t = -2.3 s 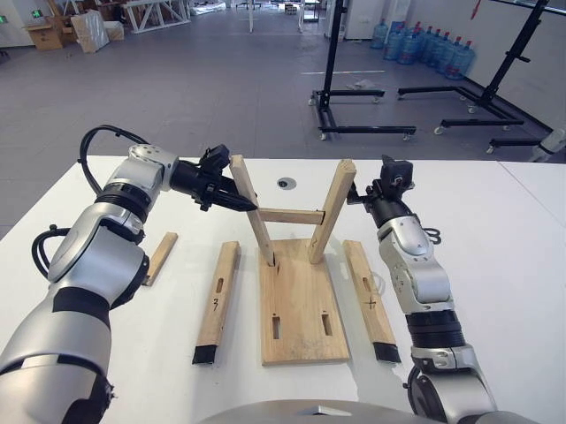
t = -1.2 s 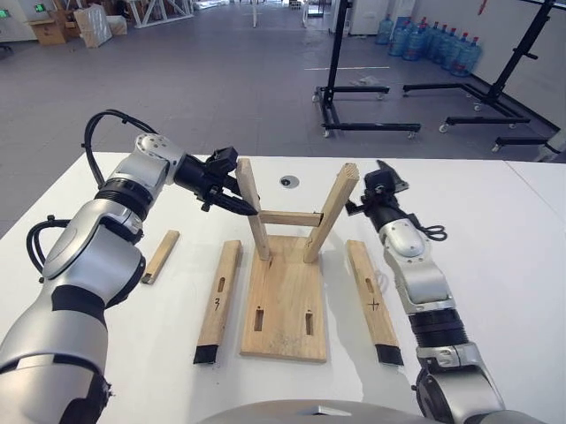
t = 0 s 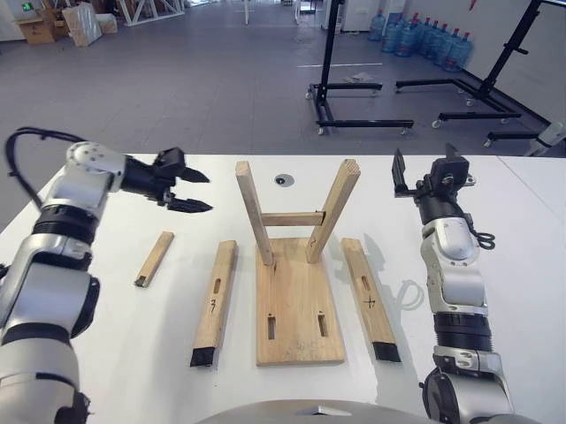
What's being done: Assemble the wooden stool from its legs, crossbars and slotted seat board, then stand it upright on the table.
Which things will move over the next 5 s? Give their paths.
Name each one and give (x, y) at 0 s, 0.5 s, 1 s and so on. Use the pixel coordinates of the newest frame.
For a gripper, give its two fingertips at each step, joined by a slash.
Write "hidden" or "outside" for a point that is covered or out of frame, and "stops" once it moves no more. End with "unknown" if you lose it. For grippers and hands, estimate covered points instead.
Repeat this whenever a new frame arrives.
short wooden crossbar: (159, 258) (159, 258) (159, 258) (164, 257) (198, 231) (252, 188) (298, 156) (310, 163) (318, 158) (341, 184) (374, 231)
left gripper: (213, 208)/(210, 181) (184, 238)/(159, 230) (170, 268)/(146, 261) (168, 266)/(152, 261) (197, 242)/(184, 235) (246, 205)/(233, 192) (287, 177)/(276, 159) (296, 183)/(285, 164) (295, 182)/(282, 159) (285, 180)/(269, 156) (270, 176)/(248, 153)
right gripper: (397, 148)/(447, 143) (404, 163)/(455, 159) (396, 168)/(447, 164) (396, 167)/(445, 163) (378, 159)/(418, 156) (350, 146)/(374, 145) (327, 134)/(339, 136) (329, 129)/(342, 132) (340, 124)/(353, 128) (360, 153)/(373, 156) (387, 202)/(400, 206)

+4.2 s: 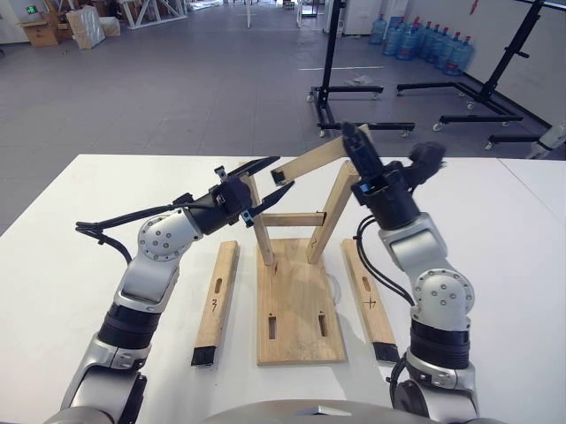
short wooden crossbar: (321, 155) (354, 202) (387, 249) (392, 255) (391, 250) (390, 246) (390, 241) (389, 237) stops
wooden leg marked 4: (371, 299) (370, 299) (369, 299) (373, 293) (379, 285) (383, 278) (382, 273) (381, 269) stops
left gripper: (294, 182)/(281, 157) (279, 178)/(260, 155) (264, 174)/(239, 152) (263, 174)/(237, 153) (265, 176)/(240, 154) stops
right gripper: (344, 123)/(357, 126) (371, 173)/(384, 176) (398, 222)/(410, 226) (398, 229)/(409, 232) (390, 226)/(402, 226) (385, 219)/(397, 218) (388, 203)/(405, 202) (390, 187)/(413, 186) (389, 177)/(414, 175) (380, 175)/(405, 173) (403, 177)/(428, 179)

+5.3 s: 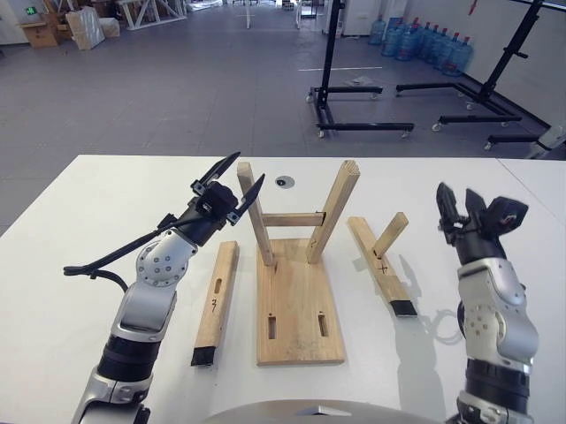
short wooden crossbar: (390, 235) (390, 235) (399, 233) (389, 222) (368, 204) (346, 186) (347, 191) (348, 200) (292, 224) (287, 270) (300, 277)
wooden leg marked 4: (380, 266) (380, 266) (384, 256) (360, 244) (318, 229) (276, 215) (274, 217) (268, 218) (215, 237) (233, 276) (244, 278)
left gripper: (264, 173)/(241, 151) (264, 175)/(239, 154) (266, 174)/(240, 153) (271, 183)/(251, 158) (279, 197)/(268, 167) (287, 211)/(285, 176) (283, 207)/(280, 179) (276, 205)/(274, 181) (225, 223)/(225, 198) (245, 261)/(242, 240) (256, 264)/(256, 242)
right gripper: (441, 182)/(468, 188) (374, 268)/(409, 267) (377, 271)/(403, 269) (361, 271)/(381, 262) (332, 269)/(347, 249) (302, 266)/(314, 236) (300, 267)/(310, 233) (303, 279)/(310, 239) (357, 265)/(361, 237) (363, 258)/(368, 233) (361, 257)/(366, 233)

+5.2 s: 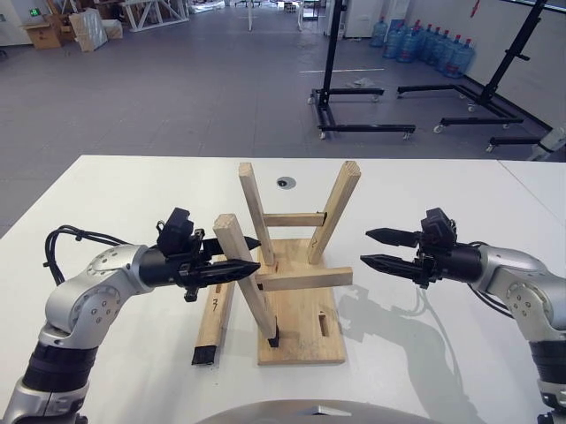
slotted wooden seat board: (298, 299) (287, 289) stops
wooden leg marked 2: (333, 212) (324, 204) stops
short wooden crossbar: (305, 279) (297, 269) (302, 285) (301, 293) stops
wooden leg marked 3: (217, 300) (217, 300) (217, 300) (217, 300) (217, 300) (217, 300) (215, 300) (205, 295) (190, 284) (181, 273) (180, 171)
wooden leg marked 4: (249, 279) (243, 266) (246, 280) (243, 289) (241, 292) stops
left gripper: (261, 265)/(261, 243) (260, 260)/(258, 237) (266, 288)/(264, 260) (257, 311)/(254, 272) (243, 318)/(230, 272) (237, 309)/(212, 281) (228, 301)/(201, 289) (221, 293)/(197, 285) (208, 277)/(185, 273) (198, 266)/(175, 262) (192, 183)/(170, 170)
right gripper: (360, 257)/(365, 233) (352, 262)/(356, 237) (350, 259)/(356, 234) (348, 256)/(356, 232) (347, 260)/(356, 237) (346, 267)/(357, 245) (343, 269)/(356, 249) (342, 269)/(356, 249) (341, 267)/(356, 247) (341, 263)/(356, 243) (367, 198)/(368, 177)

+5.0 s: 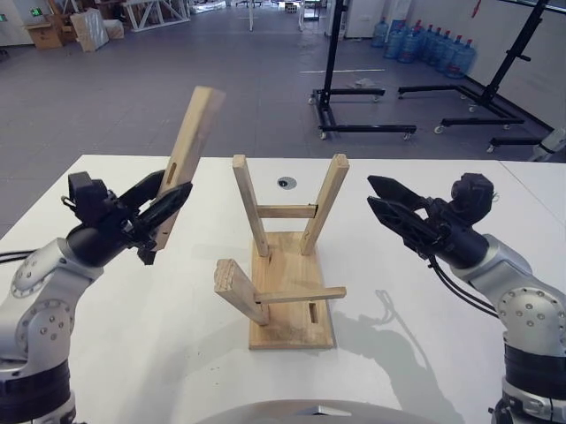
slotted wooden seat board: (287, 289) (287, 289) (287, 289) (287, 289) (287, 289) (286, 289) (283, 286) (282, 282) (281, 282) (278, 278) (278, 276)
wooden leg: (249, 206) (249, 206) (249, 206) (249, 206) (249, 206) (249, 206) (249, 203) (249, 199) (249, 199) (245, 196) (243, 194)
wooden leg marked 2: (324, 204) (324, 204) (324, 204) (324, 204) (324, 204) (324, 204) (322, 203) (321, 200) (321, 200) (316, 196) (313, 194)
short wooden crossbar: (286, 211) (286, 211) (286, 211) (286, 211) (286, 211) (286, 211) (285, 210) (284, 207) (284, 206) (280, 203) (277, 201)
short wooden crossbar: (300, 295) (300, 295) (300, 295) (300, 295) (300, 295) (297, 296) (294, 293) (291, 287) (290, 285) (285, 280) (285, 277)
wooden leg marked 3: (180, 171) (272, 186) (306, 195) (340, 203) (373, 212) (366, 258) (360, 276) (353, 276) (349, 278) (340, 275) (339, 271)
wooden leg marked 4: (241, 292) (241, 292) (241, 292) (241, 292) (241, 292) (236, 292) (234, 288) (232, 281) (232, 279) (227, 275) (228, 273)
left gripper: (192, 183)/(170, 170) (266, 211)/(256, 185) (255, 209)/(246, 180) (244, 206)/(235, 174) (233, 204)/(225, 168) (225, 201)/(216, 168) (222, 201)/(212, 169) (225, 206)/(215, 174) (228, 210)/(218, 179) (233, 213)/(222, 182) (229, 212)/(216, 183)
right gripper: (367, 198)/(368, 177) (304, 187)/(309, 165) (325, 194)/(327, 173) (347, 201)/(346, 180) (368, 208)/(364, 187) (362, 255)/(355, 231) (354, 279)/(348, 252) (345, 284)/(341, 256) (340, 289)/(336, 260) (330, 285)/(327, 256) (331, 278)/(332, 238)

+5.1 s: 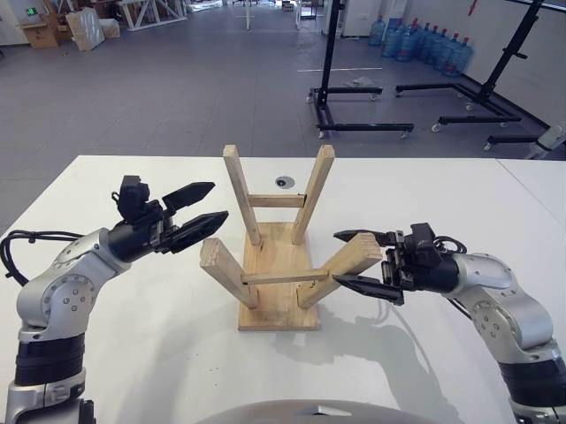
slotted wooden seat board: (279, 276) (279, 276) (279, 275) (299, 271) (306, 265) (308, 262) stops
wooden leg: (242, 194) (242, 194) (243, 194) (249, 201) (256, 196) (257, 194) stops
wooden leg marked 2: (313, 194) (313, 194) (313, 194) (312, 185) (317, 181) (317, 178) stops
short wooden crossbar: (277, 201) (277, 201) (278, 201) (280, 199) (287, 194) (288, 191) stops
short wooden crossbar: (286, 276) (287, 273) (288, 275) (332, 263) (339, 254) (341, 251) stops
wooden leg marked 3: (340, 270) (340, 267) (343, 269) (372, 246) (381, 237) (381, 231) stops
wooden leg marked 4: (228, 273) (232, 269) (233, 272) (290, 273) (304, 266) (307, 260) stops
left gripper: (228, 212)/(215, 184) (221, 312)/(207, 275) (242, 318)/(227, 281) (282, 322)/(269, 284) (292, 309)/(276, 276) (294, 304)/(276, 272) (286, 293)/(267, 265) (287, 274)/(269, 235) (297, 273)/(279, 225) (324, 257)/(297, 210) (343, 245)/(309, 201)
right gripper: (332, 276)/(333, 234) (348, 264)/(348, 227) (364, 206)/(366, 163) (348, 174)/(372, 124) (340, 186)/(362, 148) (333, 211)/(348, 183) (333, 188)/(363, 157) (467, 122)/(518, 112) (433, 152)/(475, 143) (407, 153)/(440, 137) (399, 145)/(427, 125)

